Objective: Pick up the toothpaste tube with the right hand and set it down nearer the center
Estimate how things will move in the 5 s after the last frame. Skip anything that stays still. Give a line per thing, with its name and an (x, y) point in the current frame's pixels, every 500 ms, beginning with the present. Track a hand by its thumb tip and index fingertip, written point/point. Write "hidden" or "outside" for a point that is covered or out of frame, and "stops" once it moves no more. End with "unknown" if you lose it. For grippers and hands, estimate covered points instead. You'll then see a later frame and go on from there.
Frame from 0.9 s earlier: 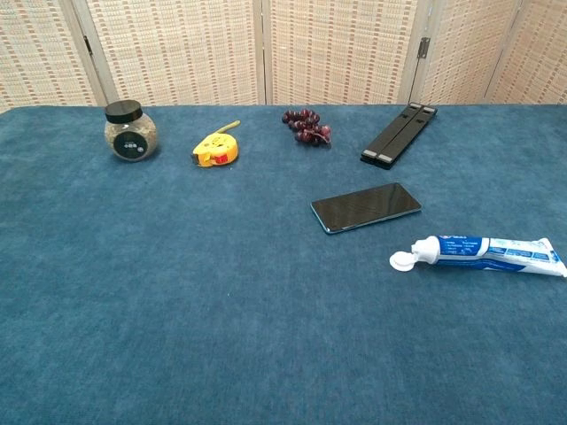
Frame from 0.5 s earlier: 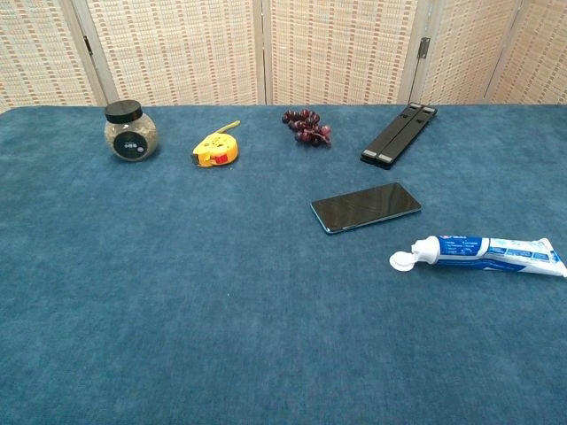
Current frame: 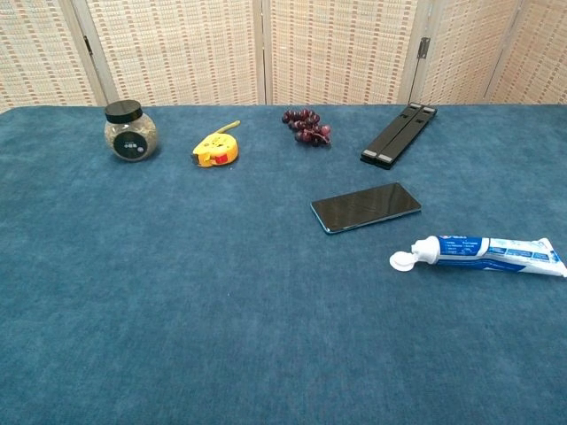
blue and white toothpaste tube: (484, 254) (484, 254) (484, 254) (484, 254) (480, 253) (460, 237) (397, 208) (305, 184) (237, 181) (213, 185) (200, 188)
right robot hand: outside outside (524, 262)/(491, 216) (496, 263)/(474, 231) (477, 261)/(463, 234) (453, 243)/(442, 217) (394, 216)/(385, 184) (310, 195)/(301, 159) (245, 191)/(238, 156) (220, 196)/(215, 164) (207, 199)/(202, 167)
left robot hand: outside outside outside outside outside outside outside outside (2, 160)/(35, 32) (45, 146)/(79, 10) (76, 154)/(112, 17)

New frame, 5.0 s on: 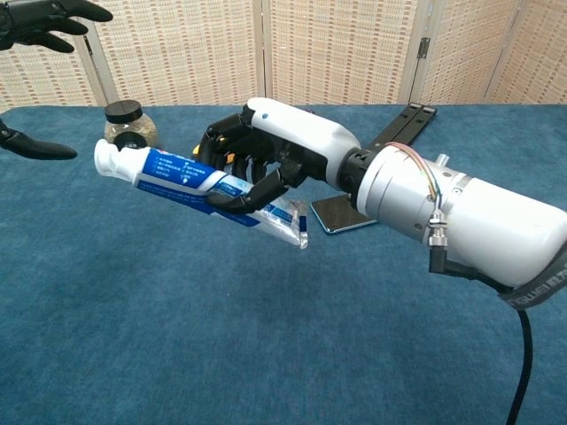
blue and white toothpaste tube: (200, 188) (194, 191) (199, 186) (201, 174) (149, 161) (114, 151) (110, 148) (112, 146) (206, 184) (294, 222) (300, 246)
right robot hand: (207, 199)/(202, 167) (198, 202)/(193, 169) (202, 195)/(198, 163) (204, 182)/(201, 151) (153, 171)/(152, 139) (120, 162)/(120, 129) (111, 154)/(114, 123) (107, 150)/(112, 120) (198, 187)/(196, 161) (286, 228)/(278, 207) (360, 202)/(318, 131)
left robot hand: (76, 154)/(112, 17) (94, 157)/(129, 20) (91, 146)/(122, 7) (0, 142)/(38, 0) (0, 128)/(90, 7) (0, 121)/(140, 6) (0, 123)/(172, 1) (0, 122)/(177, 0) (0, 137)/(113, 15) (0, 155)/(73, 12) (0, 161)/(37, 26)

